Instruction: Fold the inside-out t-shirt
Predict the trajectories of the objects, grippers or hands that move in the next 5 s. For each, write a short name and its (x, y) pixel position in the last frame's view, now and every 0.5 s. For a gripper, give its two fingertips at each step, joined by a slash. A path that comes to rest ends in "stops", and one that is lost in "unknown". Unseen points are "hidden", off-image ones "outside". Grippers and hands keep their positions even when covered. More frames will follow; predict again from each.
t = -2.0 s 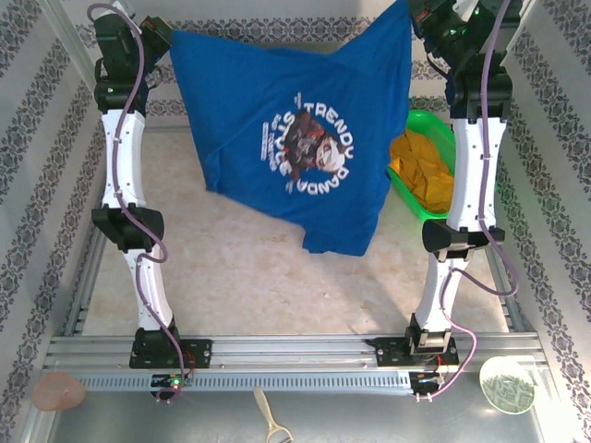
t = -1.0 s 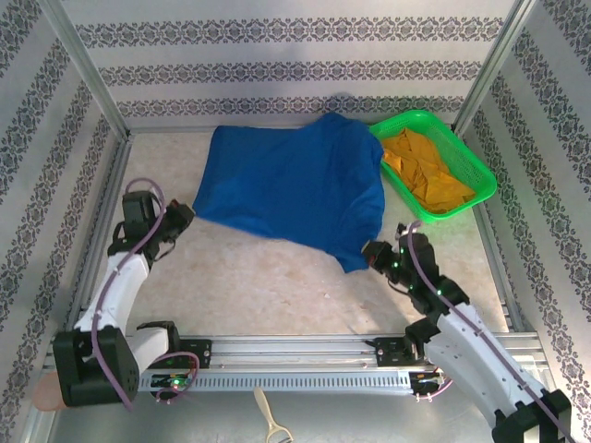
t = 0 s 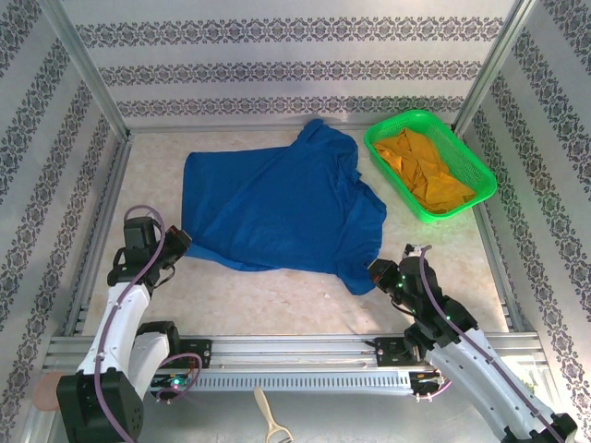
blue t-shirt: (284, 207) (284, 204) (282, 198) (279, 193) (279, 192) (279, 192) (286, 195) (291, 207) (294, 216) stops
robot's left gripper: (187, 238)/(187, 238) (175, 242)/(175, 242) (177, 222)/(177, 222) (176, 207)/(184, 201) (170, 217)/(186, 201) (183, 249)/(198, 233) (189, 240)/(189, 240) (182, 262)/(185, 259) (166, 258)/(184, 241) (167, 255)/(185, 237) (169, 251)/(187, 234)
robot's right gripper: (371, 264)/(372, 265) (379, 251)/(380, 251) (376, 220)/(377, 220) (356, 168)/(366, 181) (367, 200)/(384, 212) (363, 220)/(377, 227) (379, 234)/(380, 234) (389, 268)/(399, 277) (370, 267)/(380, 273) (357, 263)/(366, 269) (352, 249)/(353, 250)

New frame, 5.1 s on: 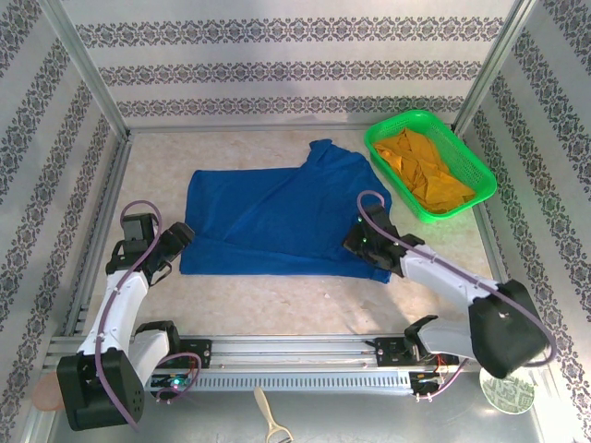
blue t-shirt: (294, 216) (294, 216) (294, 216) (292, 216) (288, 219) (284, 222) stops
robot's left gripper: (170, 251)/(187, 234) (173, 250)/(190, 233) (202, 248)/(218, 234) (210, 252)/(225, 236) (191, 250)/(206, 233) (182, 242)/(199, 225) (187, 254)/(206, 237) stops
robot's right gripper: (349, 240)/(349, 241) (335, 200)/(348, 209) (381, 254)/(394, 264) (386, 274)/(387, 275) (392, 283)/(394, 285) (371, 248)/(382, 257) (358, 235)/(368, 240) (361, 238)/(362, 239) (370, 215)/(370, 216) (376, 230)/(387, 236) (322, 221)/(338, 221)

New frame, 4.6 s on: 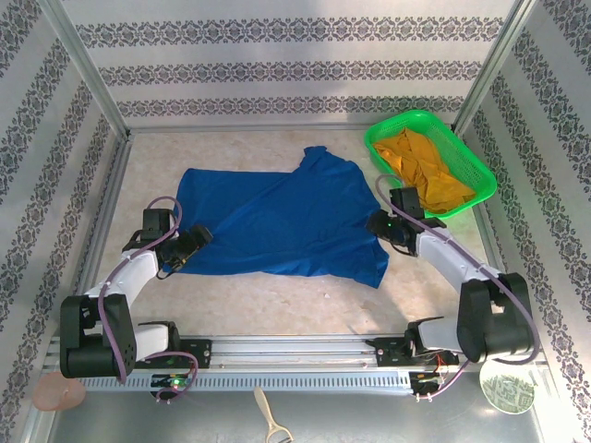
robot's left gripper: (187, 255)/(207, 239) (188, 255)/(207, 239) (188, 254)/(207, 237) (189, 252)/(208, 236) (189, 252)/(208, 236) (189, 246)/(211, 227) (185, 233)/(208, 215) (184, 233)/(207, 215) (186, 241)/(209, 222) (188, 255)/(209, 235) (189, 256)/(210, 236)
robot's right gripper: (372, 224)/(383, 229) (317, 229)/(333, 228) (319, 233)/(328, 232) (326, 218)/(327, 218) (320, 211)/(320, 211) (344, 204)/(358, 207) (355, 219)/(367, 224) (365, 216)/(366, 216) (364, 204)/(381, 211) (370, 273)/(387, 279) (366, 279)/(380, 284)

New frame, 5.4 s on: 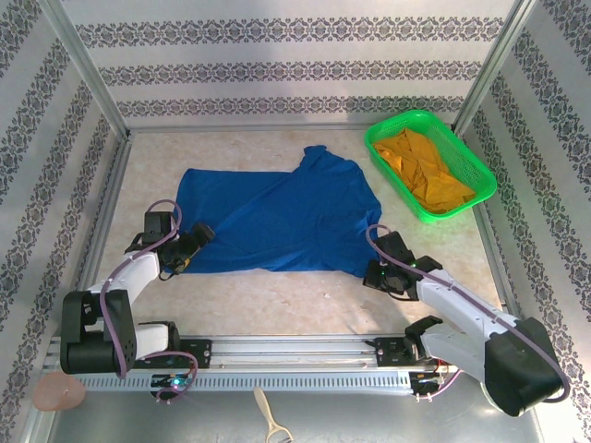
blue t-shirt: (281, 217) (284, 218) (286, 221) (287, 222) (287, 235) (287, 243) stops
robot's left gripper: (188, 258)/(209, 237) (181, 252)/(201, 229) (170, 259)/(191, 235) (193, 239)/(212, 217) (191, 261)/(209, 239) (173, 250)/(193, 227) (185, 223)/(207, 202) (188, 218)/(210, 198) (190, 217)/(211, 197) (192, 219)/(213, 199) (194, 222)/(214, 202)
robot's right gripper: (372, 278)/(373, 279) (386, 278)/(386, 279) (389, 275)/(401, 285) (360, 250)/(369, 256) (368, 271)/(376, 280) (370, 243)/(381, 254) (314, 158)/(327, 164) (323, 152)/(337, 158) (331, 166)/(333, 167) (328, 153)/(329, 153) (286, 163)/(299, 167)

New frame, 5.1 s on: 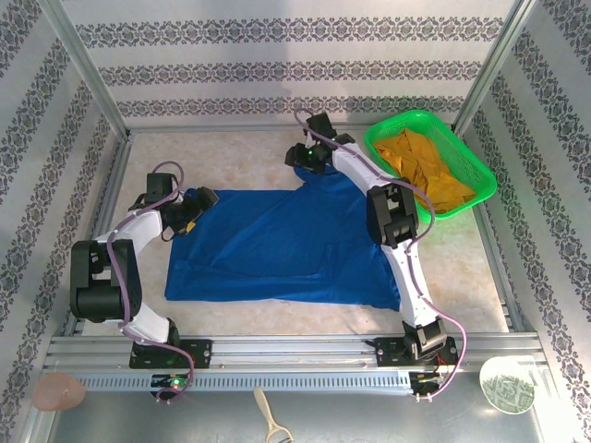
blue t-shirt: (287, 243) (287, 243) (288, 242) (290, 240) (292, 238) (292, 238) (292, 238) (290, 252) (288, 258) stops
robot's left gripper: (195, 222)/(214, 202) (195, 221)/(214, 201) (195, 222)/(215, 201) (183, 197)/(206, 180) (181, 189)/(204, 180) (201, 183)/(203, 182) (196, 183)/(196, 183) (176, 210)/(176, 210) (172, 219)/(172, 219) (166, 211)/(177, 200) (202, 218)/(214, 208)
robot's right gripper: (291, 161)/(304, 165) (328, 142)/(341, 147) (328, 169)/(330, 170) (341, 156)/(342, 156) (334, 156)/(334, 157) (331, 157)/(332, 157) (340, 153)/(341, 153) (355, 193)/(355, 193) (354, 240)/(362, 243) (351, 222)/(366, 228) (344, 243)/(350, 245)

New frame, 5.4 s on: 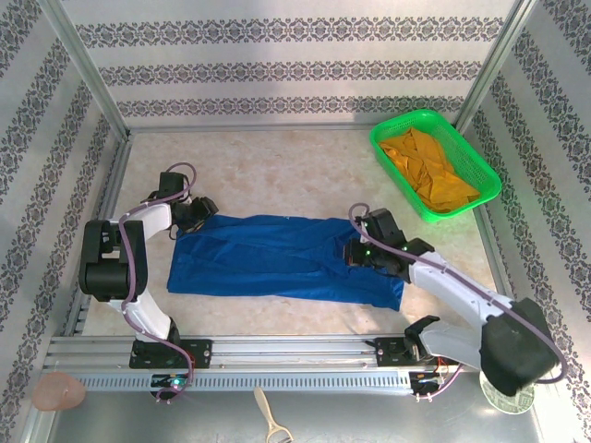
robot's left gripper: (203, 222)/(214, 212) (203, 221)/(215, 212) (203, 221)/(215, 212) (188, 194)/(203, 187) (194, 209)/(211, 210) (195, 210)/(202, 211) (195, 204)/(195, 203) (183, 204)/(189, 198) (207, 196)/(215, 188) (201, 212)/(208, 204) (195, 199)/(204, 188)
robot's right gripper: (346, 253)/(347, 253) (345, 257)/(360, 260) (328, 269)/(336, 269) (359, 233)/(374, 239) (356, 234)/(374, 242) (353, 234)/(370, 241) (369, 238)/(370, 238) (378, 235)/(379, 236) (378, 237)/(378, 237) (377, 232)/(377, 232) (357, 214)/(361, 216)

